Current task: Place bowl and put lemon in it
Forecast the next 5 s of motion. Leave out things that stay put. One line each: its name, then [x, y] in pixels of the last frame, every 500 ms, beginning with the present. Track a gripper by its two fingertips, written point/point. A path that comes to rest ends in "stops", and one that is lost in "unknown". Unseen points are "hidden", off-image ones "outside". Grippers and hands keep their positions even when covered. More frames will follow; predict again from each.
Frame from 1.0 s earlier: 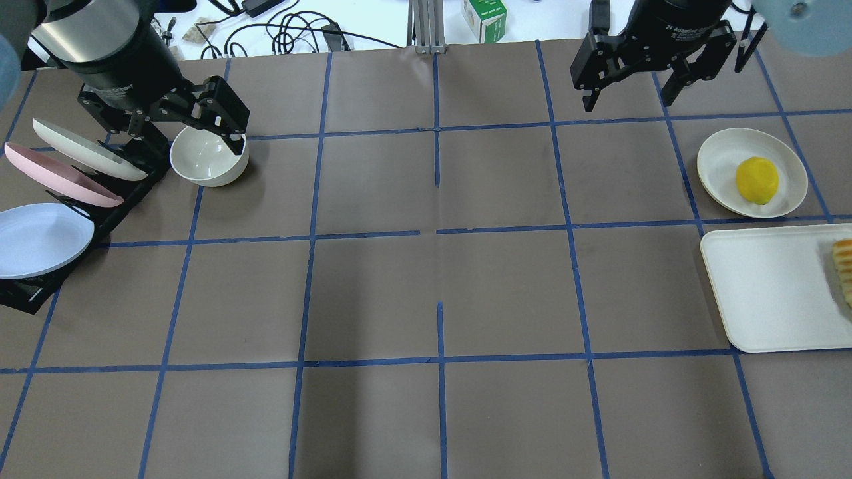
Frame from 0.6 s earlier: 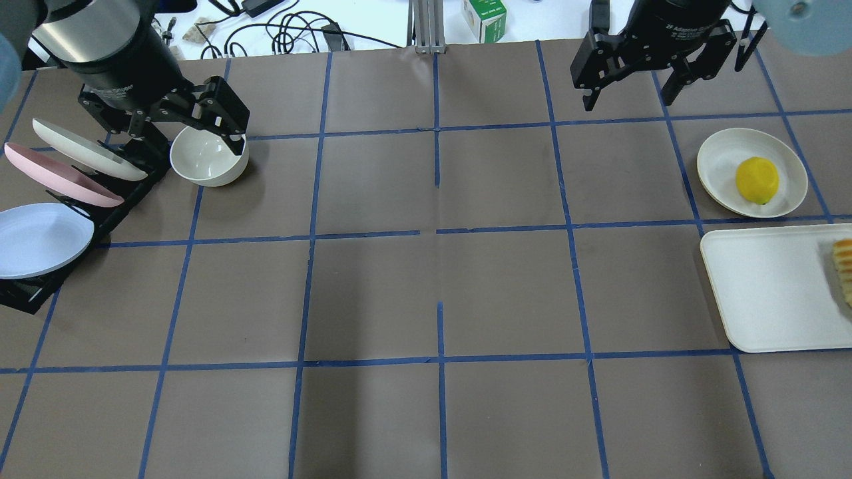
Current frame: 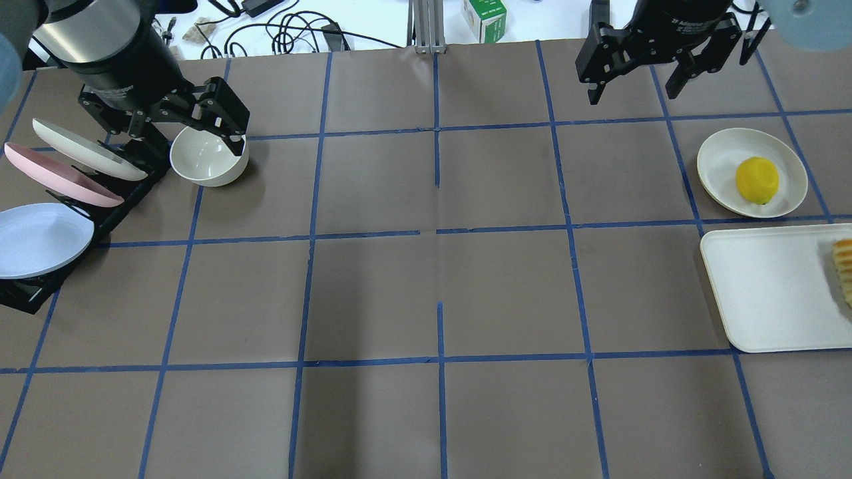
white bowl: [209, 152] [209, 152] [209, 152] [209, 152] [209, 152] [209, 152] [213, 153] [294, 138] [348, 155] [394, 181] [438, 206]
yellow lemon: [756, 180] [756, 180] [756, 180] [757, 180] [757, 181] [761, 181] [768, 177] [798, 152] [761, 143] [707, 139] [652, 135]
robot's left gripper: [170, 149]/[240, 150] [177, 138]/[239, 137] [156, 114]/[204, 113] [153, 132]/[194, 133] [165, 152]/[203, 153] [175, 160]/[196, 160] [189, 157]/[189, 157] [255, 144]/[255, 144] [355, 170]/[355, 170] [402, 204]/[402, 204] [388, 210]/[408, 207]
robot's right gripper: [596, 99]/[667, 94] [683, 98]/[751, 93] [739, 126]/[793, 119] [747, 160]/[791, 149] [739, 185]/[780, 177] [741, 188]/[770, 183] [750, 179]/[779, 173] [775, 157]/[807, 152] [747, 142]/[783, 137] [696, 137]/[735, 133] [616, 139]/[655, 136]

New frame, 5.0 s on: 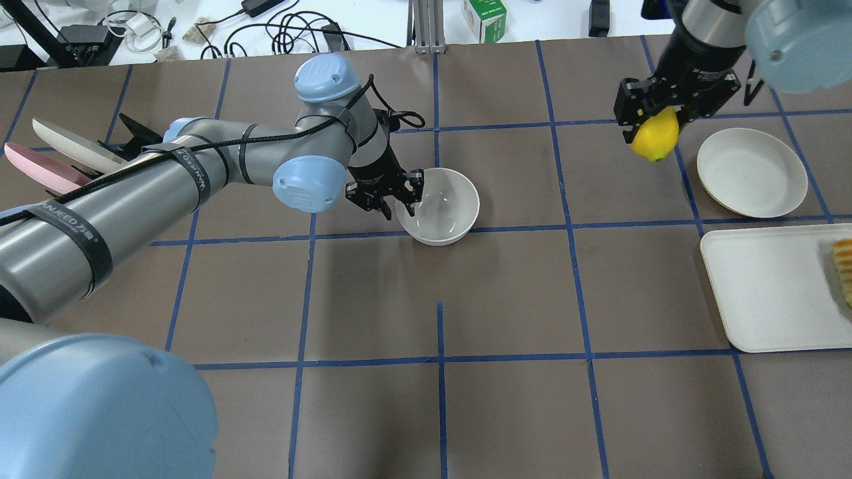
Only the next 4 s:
yellow lemon: [655, 134] [566, 142] [476, 169] [459, 189] [443, 210] [437, 215] stops
robot's left gripper: [390, 212]/[408, 208] [317, 165]/[367, 159] [239, 145]/[298, 149] [206, 142]/[271, 147] [196, 139]/[261, 141] stops
robot's right gripper: [618, 139]/[657, 136] [537, 146]/[573, 145] [446, 177]/[479, 175] [426, 201]/[457, 198] [424, 214]/[454, 211] [413, 218]/[454, 213] [415, 193]/[468, 187] [514, 154]/[578, 149] [560, 174]/[629, 167]

